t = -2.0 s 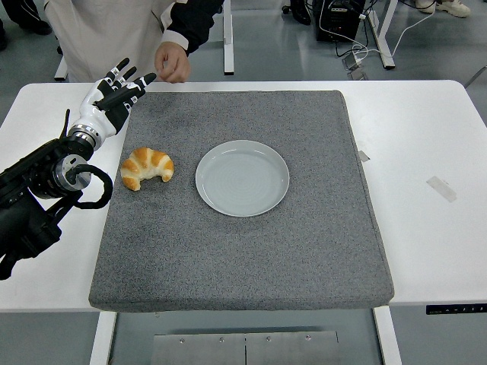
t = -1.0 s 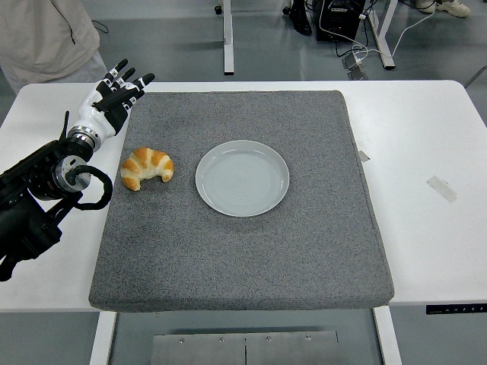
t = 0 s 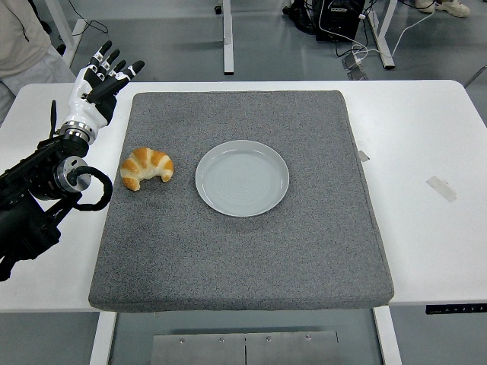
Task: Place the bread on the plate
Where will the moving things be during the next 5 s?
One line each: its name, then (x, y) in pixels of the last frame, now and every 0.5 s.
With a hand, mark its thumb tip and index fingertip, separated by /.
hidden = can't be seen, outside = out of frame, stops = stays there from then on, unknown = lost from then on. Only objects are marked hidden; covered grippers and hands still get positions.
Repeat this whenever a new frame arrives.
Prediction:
golden croissant: (147, 167) (147, 167) (147, 167) (147, 167) (147, 167) (147, 167) (147, 167) (147, 167) (147, 170) (141, 153) (136, 128)
black and white robot hand: (144, 62)/(111, 41) (145, 51)/(110, 30) (140, 25)/(109, 0) (149, 72)/(140, 14) (144, 114)/(148, 58) (141, 154)/(148, 104) (146, 177)/(153, 130) (151, 188)/(157, 142) (152, 182)/(157, 151) (145, 162)/(150, 135) (141, 137)/(145, 110)

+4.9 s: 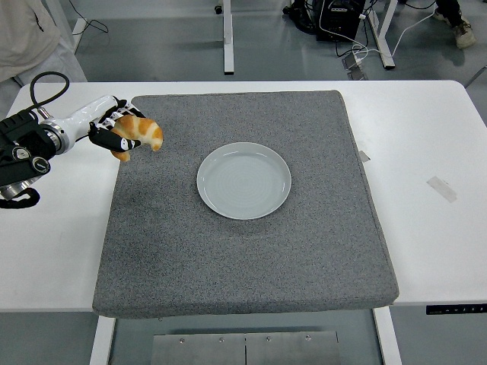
golden croissant: (135, 135) (138, 106) (157, 84) (220, 84) (265, 102) (265, 144) (252, 164) (243, 173) (241, 175) (249, 169) (250, 169)
black and white robot hand: (140, 143)/(145, 117) (144, 113)/(145, 85) (165, 91)/(164, 63) (226, 93)/(229, 62) (270, 111)/(275, 81) (268, 154)/(277, 126) (255, 173)/(265, 148) (246, 182)/(254, 157) (245, 183)/(253, 159) (249, 191)/(253, 136) (236, 157)/(237, 98)

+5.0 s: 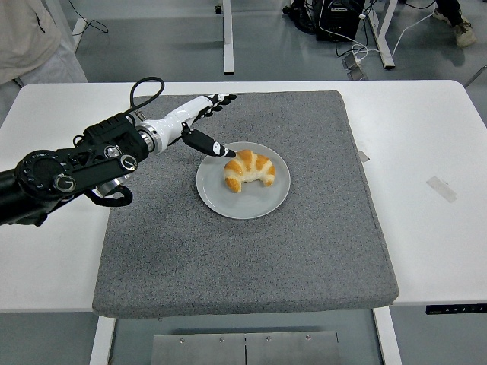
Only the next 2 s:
black and white robot hand: (235, 155)/(236, 97) (212, 101)/(199, 46) (179, 56)/(153, 11) (147, 37)/(114, 6) (134, 41)/(101, 20)

